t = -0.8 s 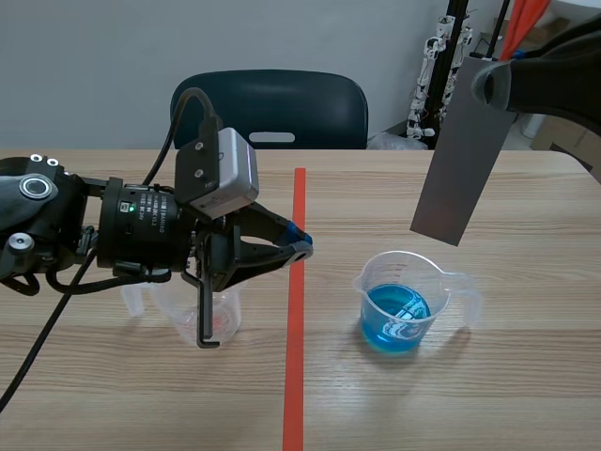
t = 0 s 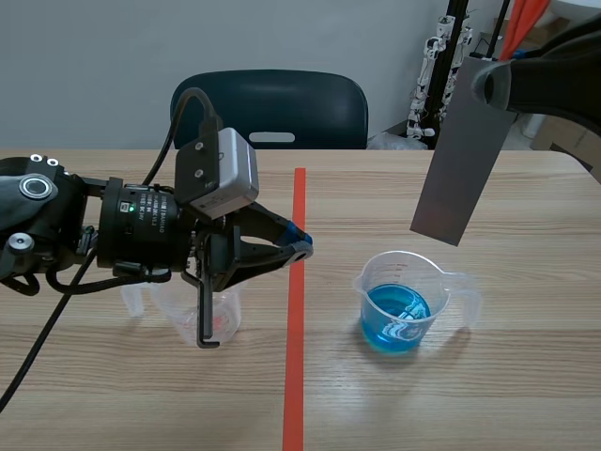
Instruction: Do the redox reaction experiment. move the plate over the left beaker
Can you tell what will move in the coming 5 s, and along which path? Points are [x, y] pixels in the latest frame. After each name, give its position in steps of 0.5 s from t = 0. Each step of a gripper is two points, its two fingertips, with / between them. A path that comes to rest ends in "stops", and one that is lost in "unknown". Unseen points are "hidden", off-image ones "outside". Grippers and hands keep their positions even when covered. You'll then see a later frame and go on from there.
gray metal plate: [466, 148] [458, 141] [451, 135] [434, 128] [370, 124] [269, 142] [196, 149] [160, 158] [150, 155] stops
robot's left gripper: [308, 254]/[308, 254] [306, 257]/[306, 257] [184, 278]/[184, 278] [51, 335]/[51, 335] [21, 417]/[21, 417] outside outside outside/[53, 436] outside/[75, 422] outside/[80, 423] outside/[80, 423]
robot's right gripper: [490, 81]/[490, 81] [491, 72]/[491, 72] [492, 63]/[492, 63] [460, 55]/[460, 54] [381, 53]/[381, 53] [261, 78]/[262, 77] [184, 101]/[185, 100] [143, 97]/[144, 96] [127, 90]/[128, 89] stops

